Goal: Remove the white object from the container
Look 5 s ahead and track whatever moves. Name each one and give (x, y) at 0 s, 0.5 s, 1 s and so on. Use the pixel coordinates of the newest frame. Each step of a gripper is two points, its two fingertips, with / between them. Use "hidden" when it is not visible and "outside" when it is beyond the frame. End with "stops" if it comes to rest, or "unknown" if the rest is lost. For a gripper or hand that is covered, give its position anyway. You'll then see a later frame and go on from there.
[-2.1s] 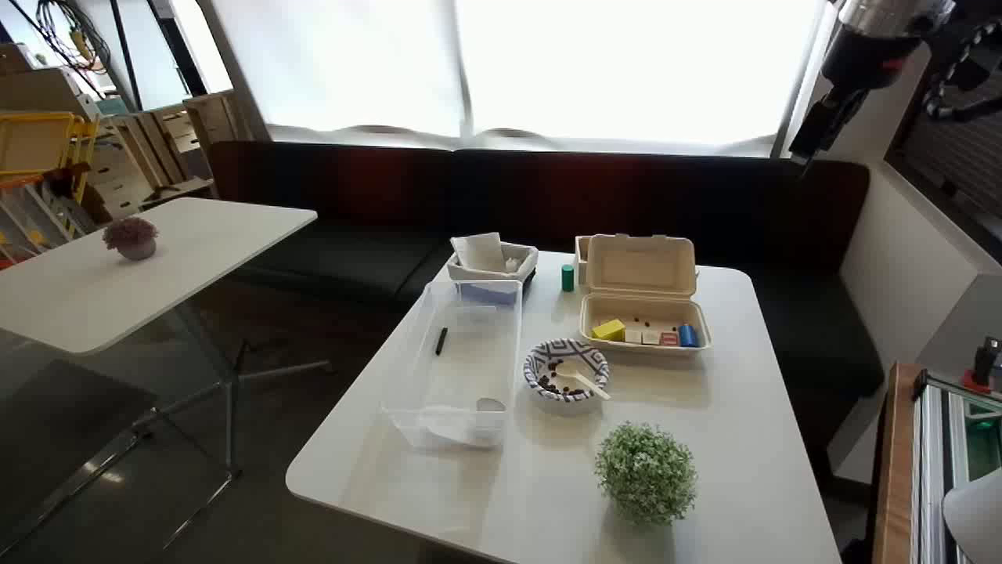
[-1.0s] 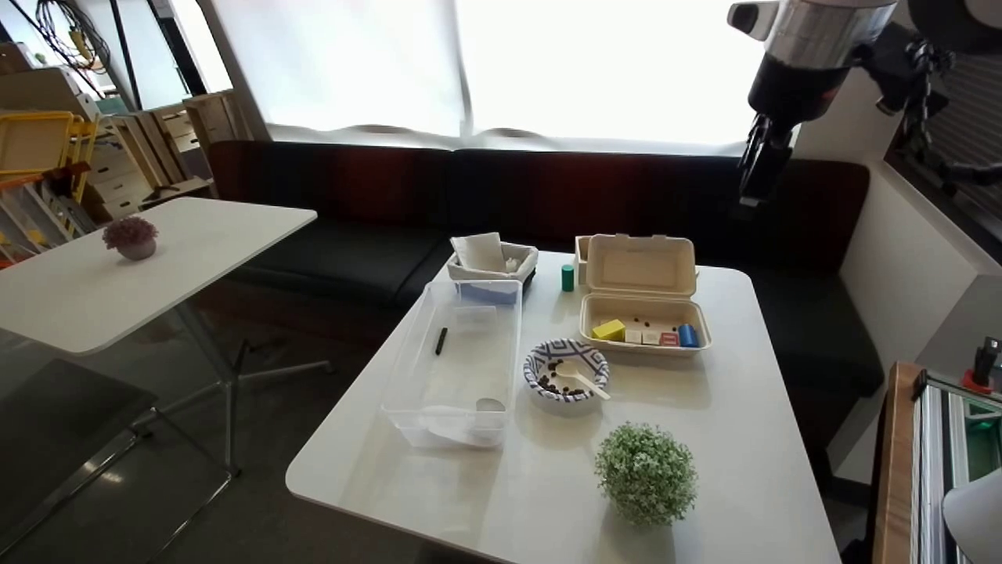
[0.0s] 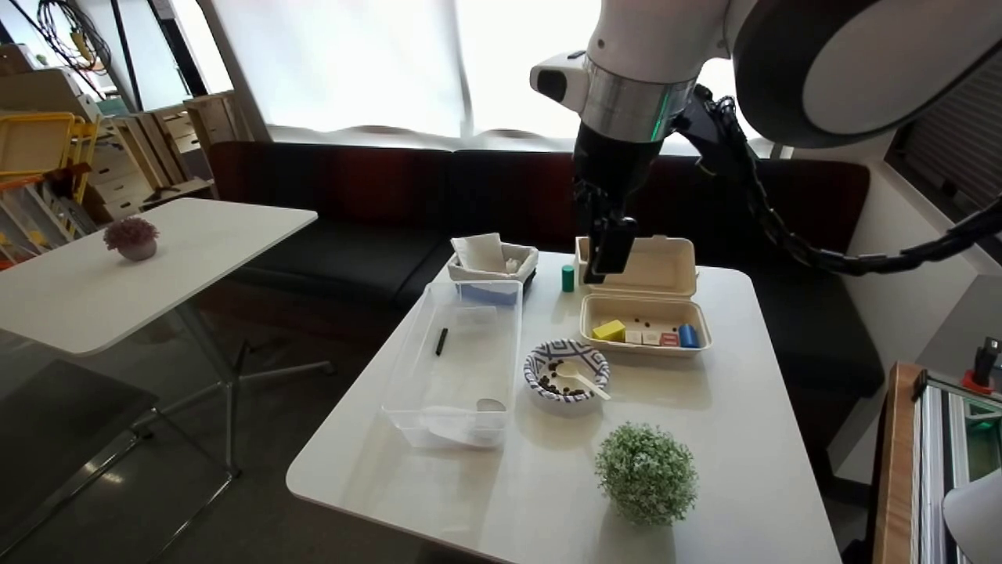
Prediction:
gripper: (578, 224)/(592, 276) (577, 223)/(590, 275) (549, 257)/(554, 307) (500, 288)/(496, 335) (482, 310)/(474, 354) (482, 327)/(472, 369) (482, 330)/(472, 372) (485, 352)/(475, 392) (489, 378)/(485, 395) (489, 386)/(487, 393) (500, 393)/(496, 407)

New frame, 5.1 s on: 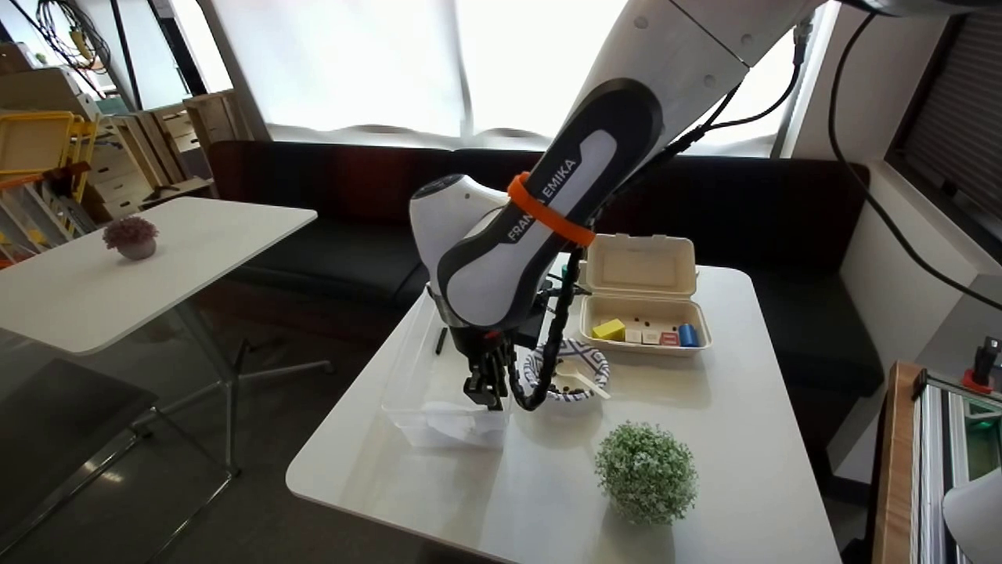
small white cup: (488, 418) (494, 418) (496, 418) (494, 420) (490, 421) (491, 421) (490, 421) (488, 421) (485, 421) (478, 415) (476, 376)
gripper: (501, 393)/(497, 408) (509, 390)/(498, 413) (510, 396)/(500, 411) (505, 394)/(483, 424) (500, 402)/(479, 430) (499, 406)/(486, 425) (498, 407)/(486, 426) (495, 410)/(486, 430) (485, 413)/(479, 432) (479, 409)/(473, 427) (465, 374)/(459, 390)

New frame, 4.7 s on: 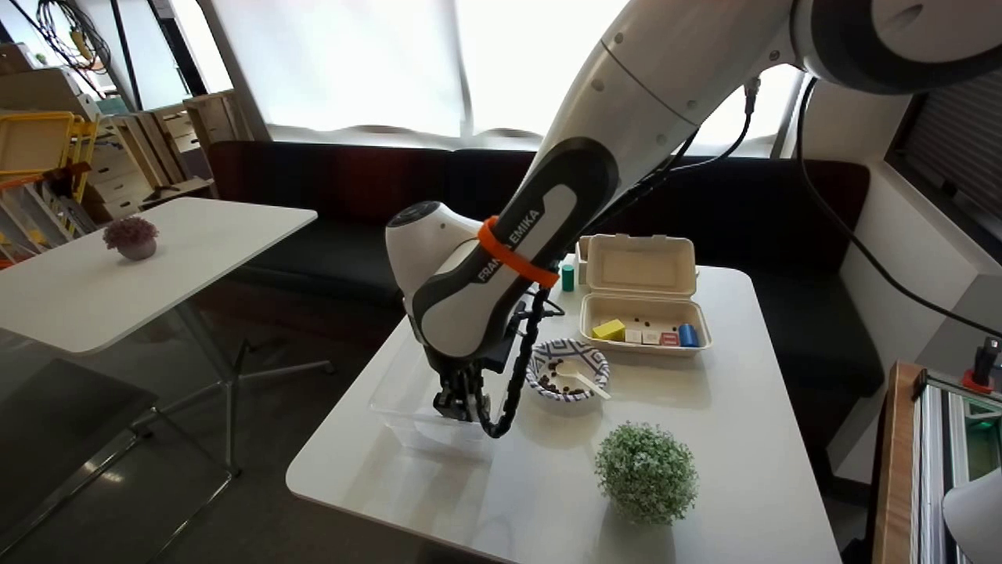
small white cup: (476, 412) (476, 358) (553, 295) (617, 273) (626, 251) (635, 248) (637, 259) (632, 267) (623, 275) (617, 288) (614, 299)
gripper: (474, 403)/(467, 420) (472, 352)/(466, 369) (548, 287)/(544, 307) (614, 268)/(611, 289) (616, 255)/(613, 276) (637, 236)/(635, 255) (636, 259)/(634, 277) (633, 258)/(631, 275) (619, 269)/(619, 284) (617, 285)/(618, 299) (613, 295)/(614, 311)

